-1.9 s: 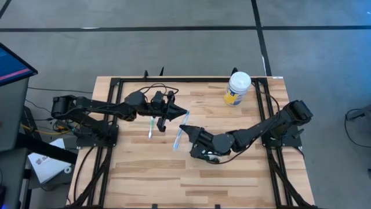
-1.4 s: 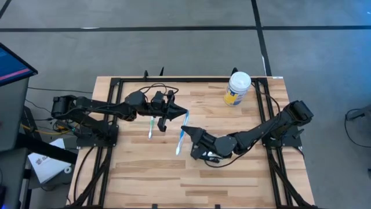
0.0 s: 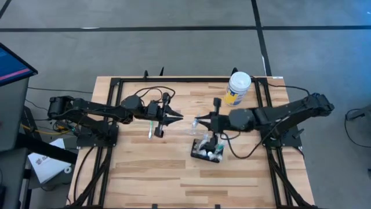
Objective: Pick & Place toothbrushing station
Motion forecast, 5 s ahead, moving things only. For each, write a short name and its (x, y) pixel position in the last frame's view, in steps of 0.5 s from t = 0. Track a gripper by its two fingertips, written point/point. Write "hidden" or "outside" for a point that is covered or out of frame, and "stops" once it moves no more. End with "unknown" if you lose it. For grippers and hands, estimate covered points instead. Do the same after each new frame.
blue and white toothbrush: (195, 124) (192, 125) (188, 126) (188, 125) (188, 125) (188, 124) (187, 124) (187, 124) (189, 128) (191, 134) (195, 140)
robot's left gripper: (184, 116)/(183, 118) (183, 119)/(183, 124) (185, 113)/(185, 124) (189, 115)/(188, 125) (194, 116)/(193, 126) (193, 119)/(193, 123) (193, 121)/(193, 122) (193, 120)/(193, 121) (193, 125)/(193, 125) (199, 137)/(199, 137) (201, 145)/(201, 145)
robot's right gripper: (195, 119)/(195, 118) (192, 124)/(192, 123) (189, 124)/(189, 124) (188, 124)/(188, 123) (188, 123)/(188, 123) (189, 124)/(189, 123) (189, 124)/(189, 121) (196, 124)/(196, 121) (210, 121)/(210, 118) (217, 120)/(217, 117) (218, 121)/(218, 118)

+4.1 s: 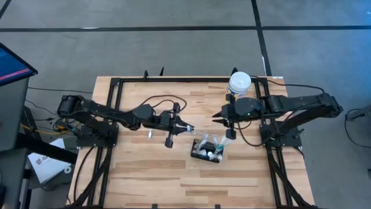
blue and white toothbrush: (189, 129) (192, 135) (195, 141) (197, 146) (196, 146) stops
robot's left gripper: (194, 127)/(194, 128) (200, 139)/(200, 140) (201, 145)/(201, 146) (202, 148)/(202, 148) (198, 145)/(197, 146) (198, 147)/(198, 147) (199, 146)/(198, 148) (199, 144)/(198, 149) (196, 142)/(195, 148) (186, 133)/(185, 139) (167, 118)/(169, 122)

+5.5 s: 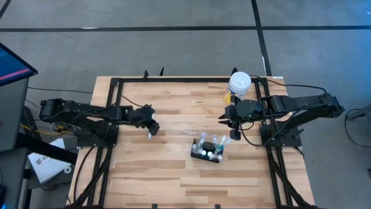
green and white toothbrush: (151, 124) (151, 124) (151, 124) (151, 124) (151, 124) (151, 124) (152, 124) (153, 125) (154, 125) (161, 128) (169, 130)
robot's left gripper: (155, 121)/(159, 124) (151, 120)/(154, 123) (153, 126)/(153, 131) (158, 121)/(155, 125) (152, 123)/(149, 126) (152, 127)/(148, 129) (154, 129)/(150, 131) (156, 130)/(152, 132) (155, 133)/(154, 133) (160, 133)/(159, 133) (173, 128)/(173, 129)

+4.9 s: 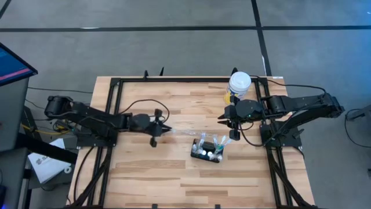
green and white toothbrush: (169, 130) (173, 130) (176, 129) (180, 129) (190, 132) (191, 134) (195, 138) (197, 139) stops
robot's left gripper: (171, 129)/(171, 129) (176, 128)/(176, 128) (176, 128)/(176, 128) (180, 129)/(180, 130) (189, 132)/(189, 132) (191, 133)/(191, 133) (195, 136)/(195, 136) (197, 138)/(197, 138) stops

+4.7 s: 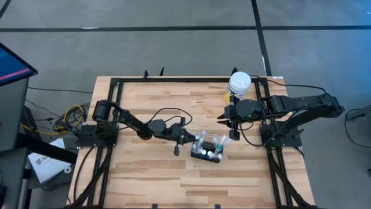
robot's left gripper: (198, 140)/(198, 140) (198, 139)/(198, 141) (198, 139)/(197, 141) (192, 136)/(192, 138) (193, 136)/(193, 140) (177, 131)/(176, 136) (158, 123)/(158, 128) (155, 122)/(155, 126) (155, 122)/(155, 127) (155, 122)/(155, 127) (150, 123)/(149, 127)
robot's right gripper: (217, 122)/(218, 119) (217, 122)/(218, 119) (219, 122)/(219, 119) (223, 119)/(223, 116) (228, 120)/(228, 117) (232, 128)/(232, 125) (232, 133)/(232, 131) (233, 130)/(233, 127) stops

